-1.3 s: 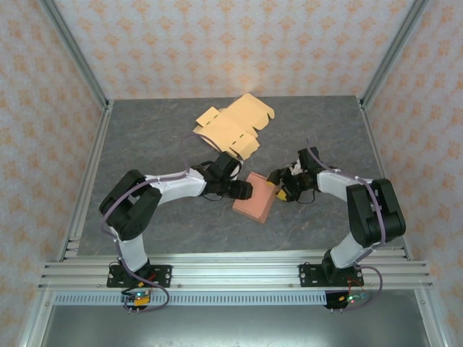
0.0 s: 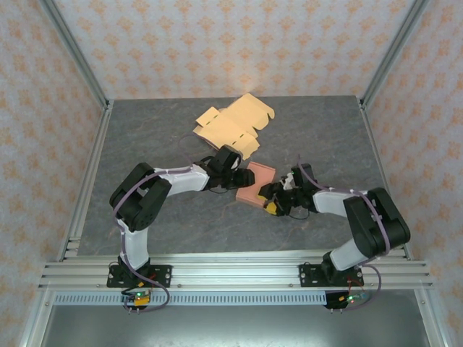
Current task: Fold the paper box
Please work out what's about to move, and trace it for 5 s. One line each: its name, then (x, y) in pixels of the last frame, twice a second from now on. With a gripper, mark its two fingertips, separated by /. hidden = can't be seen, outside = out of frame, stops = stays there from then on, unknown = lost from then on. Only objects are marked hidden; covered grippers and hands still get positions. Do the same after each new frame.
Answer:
pink folded paper box: (256, 185) (255, 185) (254, 185) (253, 184) (253, 184) (252, 184) (254, 184) (273, 153) (269, 160) (271, 154) (295, 133)
robot's left gripper: (242, 184)/(253, 182) (241, 181)/(251, 178) (240, 183)/(251, 182) (240, 183)/(250, 182) (239, 182)/(251, 181) (226, 170)/(242, 170) (167, 178)/(189, 168) (162, 184)/(185, 173) (159, 186)/(182, 176) (157, 188)/(180, 178) (156, 189)/(180, 179)
robot's right gripper: (257, 196)/(264, 206) (254, 195)/(260, 204) (271, 171)/(279, 181) (265, 173)/(269, 178) (266, 174)/(274, 182) (257, 181)/(277, 179) (245, 207)/(254, 185) (267, 160)/(282, 153) (258, 161)/(277, 149) (255, 171)/(269, 156) (286, 146)/(303, 141)

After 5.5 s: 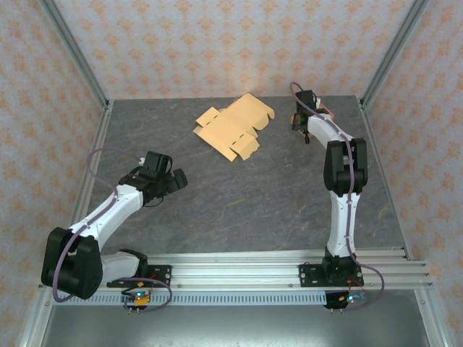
yellow paper box blank: (235, 127) (235, 127) (234, 127) (232, 128) (231, 129) (228, 136) (226, 142) (224, 151) (225, 156) (226, 159) (231, 157)
robot's left gripper: (156, 190)/(180, 180) (157, 190)/(181, 180) (156, 193)/(180, 183) (157, 193)/(180, 183) (158, 194)/(181, 184) (159, 194)/(182, 184) (160, 194)/(183, 184) (169, 188)/(189, 176) (183, 184)/(196, 167) (186, 184)/(200, 167) (196, 164)/(206, 154)
robot's right gripper: (301, 124)/(317, 126) (257, 134)/(275, 133) (248, 153)/(265, 142) (237, 150)/(252, 137) (235, 148)/(248, 145) (235, 151)/(236, 151) (236, 159)/(236, 159) (235, 158)/(235, 158) (235, 158)/(235, 158) (245, 156)/(252, 156) (251, 150)/(257, 151)

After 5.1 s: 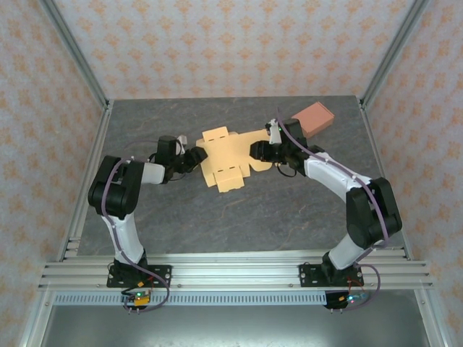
yellow paper box blank: (233, 156) (226, 148) (222, 154) (221, 157) (222, 151) (222, 151) (229, 184) (235, 187) (236, 183) (235, 181) (232, 179)
robot's left gripper: (201, 161)/(207, 155) (198, 147)/(198, 147) (183, 151)/(183, 151) (185, 152)/(185, 152) (182, 154)/(188, 136) (162, 135)/(181, 123) (174, 171)/(193, 165) (191, 176)/(202, 174) (203, 172)/(203, 172) (196, 170)/(197, 170) (196, 168)/(196, 168)
robot's right gripper: (251, 150)/(257, 151) (247, 160)/(256, 158) (218, 186)/(232, 164) (224, 175)/(233, 163) (236, 160)/(236, 160) (257, 137)/(258, 137) (258, 168)/(258, 168) (260, 166)/(260, 166) (266, 150)/(284, 153) (237, 139)/(251, 162) (229, 145)/(234, 160)

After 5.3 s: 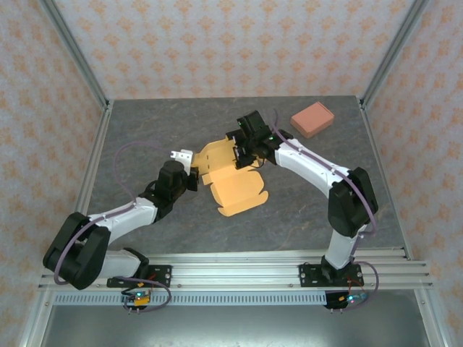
yellow paper box blank: (231, 175) (232, 174) (234, 174) (240, 171) (246, 167) (245, 166) (245, 165) (246, 167) (248, 168) (249, 168) (245, 171)
robot's left gripper: (195, 167)/(195, 167) (196, 166)/(196, 166) (196, 166)/(196, 166) (186, 164)/(199, 166) (198, 169)/(210, 172) (208, 168)/(218, 173) (212, 168)/(223, 173) (214, 165)/(225, 170) (216, 166)/(225, 170) (221, 164)/(229, 168) (221, 160)/(227, 162)
robot's right gripper: (229, 141)/(234, 160) (227, 134)/(231, 148) (232, 143)/(232, 143) (242, 156)/(242, 156) (237, 144)/(237, 144) (237, 147)/(237, 147) (240, 151)/(240, 151) stops

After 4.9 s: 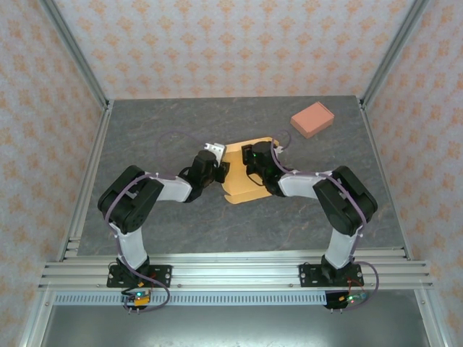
yellow paper box blank: (247, 170) (237, 176) (237, 186) (237, 193) (237, 195) (235, 195) (233, 194) (228, 191) (223, 188) (224, 185) (233, 179)
robot's left gripper: (221, 161)/(227, 163) (221, 158)/(221, 158) (224, 164)/(224, 165) (229, 173)/(229, 173) (228, 172)/(231, 175) (228, 170)/(229, 170) (221, 169)/(221, 170) (211, 168)/(212, 168) stops
robot's right gripper: (243, 149)/(243, 149) (241, 155)/(241, 155) (260, 158)/(265, 175) (246, 152)/(259, 158) (240, 168)/(247, 169) (236, 167)/(243, 169) (263, 168)/(276, 167) (268, 180)/(277, 177) (247, 182)/(253, 178) (242, 170)/(249, 165) (245, 155)/(251, 152)

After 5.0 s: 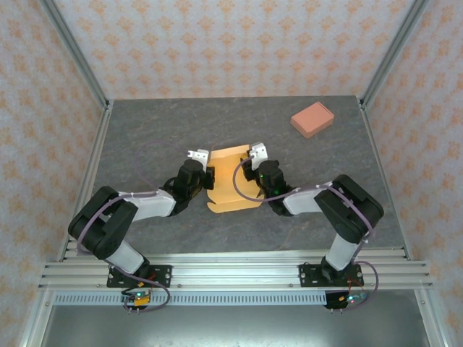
yellow paper box blank: (233, 179) (234, 177) (231, 178) (227, 180) (226, 179) (229, 176) (229, 173) (224, 167) (223, 159) (225, 152) (238, 147)
robot's left gripper: (211, 167)/(212, 168) (213, 163)/(213, 163) (208, 166)/(209, 166) (205, 167)/(206, 167) (203, 165)/(203, 165) (203, 165)/(203, 164) (203, 165)/(204, 165) (198, 167)/(198, 167) (198, 166)/(198, 165) (202, 167)/(203, 166) (189, 166)/(206, 153)
robot's right gripper: (245, 155)/(251, 153) (254, 147)/(255, 147) (245, 151)/(257, 148) (241, 167)/(253, 158) (243, 166)/(256, 157) (244, 154)/(248, 153) (244, 154)/(258, 150) (260, 152)/(275, 152) (246, 170)/(259, 171) (240, 165)/(240, 165) (259, 151)/(259, 151)

